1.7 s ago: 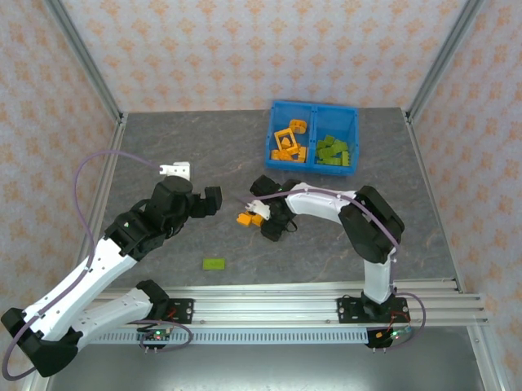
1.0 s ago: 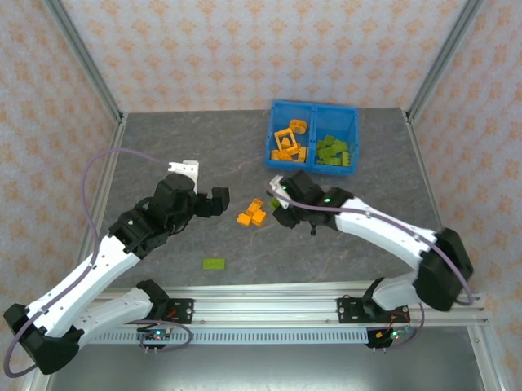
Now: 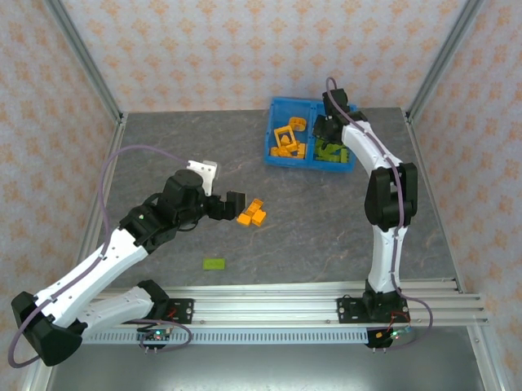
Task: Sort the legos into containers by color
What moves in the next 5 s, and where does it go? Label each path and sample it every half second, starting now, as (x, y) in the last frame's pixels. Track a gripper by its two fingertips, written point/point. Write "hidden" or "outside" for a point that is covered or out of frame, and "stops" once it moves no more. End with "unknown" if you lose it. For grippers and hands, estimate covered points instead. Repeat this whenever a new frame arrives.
small orange lego block: (259, 218) (259, 218) (259, 218) (259, 218) hidden hidden hidden hidden (294, 151) stops
robot's left gripper: (213, 188)/(242, 195) (214, 189)/(243, 196) (219, 194)/(248, 199) (241, 204)/(268, 210) (249, 212)/(269, 222) (255, 217)/(265, 221) (268, 194)/(277, 197) (287, 139)/(295, 141) (284, 130)/(299, 133) (264, 125)/(281, 128) (222, 205)/(240, 209)
robot's right gripper: (319, 132)/(326, 135) (320, 133)/(332, 139) (321, 134)/(335, 143) (326, 164)/(347, 178) (325, 170)/(346, 184) (325, 172)/(346, 186) (326, 172)/(347, 187) (330, 172)/(351, 187) (333, 174)/(354, 189) (333, 177)/(354, 192) (327, 174)/(347, 189)

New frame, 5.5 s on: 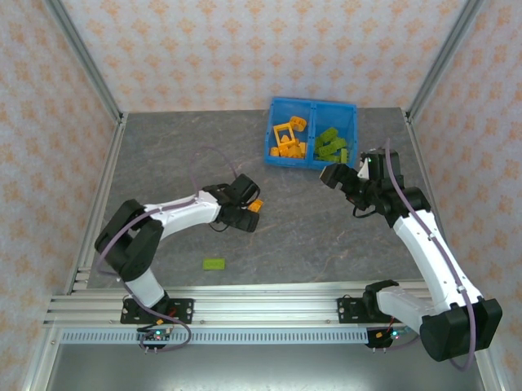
robot's left gripper: (231, 216)/(251, 223) (241, 220)/(252, 225) (245, 193)/(256, 197) (272, 130)/(282, 134) (283, 122)/(297, 127) (278, 107)/(298, 113) (237, 175)/(256, 182) (244, 204)/(261, 211) (250, 208)/(260, 212) (259, 161)/(269, 164) (285, 120)/(294, 122)

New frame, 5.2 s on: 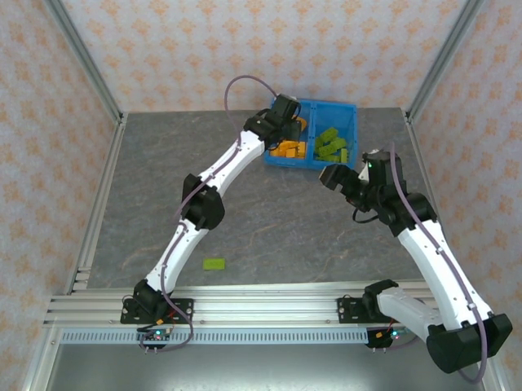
green lego brick: (214, 264) (214, 264) (214, 264) (213, 264) (213, 264) (212, 265) hidden (297, 156) (322, 138) hidden (319, 133)
robot's left gripper: (285, 127)/(295, 128) (290, 121)/(304, 120) (263, 98)/(282, 99) (159, 162)/(191, 159) (156, 211)/(186, 204) (160, 213)/(189, 205) (167, 210)/(196, 202) (206, 206)/(230, 202) (231, 201)/(253, 204) (239, 202)/(261, 209) (207, 187)/(236, 191)
robot's right gripper: (325, 176)/(346, 190) (328, 179)/(349, 194) (303, 188)/(328, 195) (224, 256)/(242, 235) (216, 274)/(228, 253) (217, 272)/(223, 258) (233, 258)/(237, 251) (274, 182)/(281, 180) (330, 136)/(336, 140) (320, 121)/(329, 126) (320, 122)/(333, 130)

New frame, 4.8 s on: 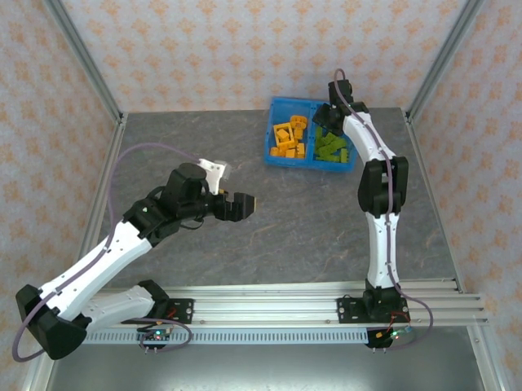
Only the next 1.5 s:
robot's left gripper: (229, 194)/(254, 200) (169, 192)/(202, 191) (145, 202)/(177, 198) (151, 195)/(180, 192)
robot's right gripper: (319, 119)/(331, 126) (335, 153)/(353, 162) (359, 189)/(388, 197) (361, 180)/(389, 189)

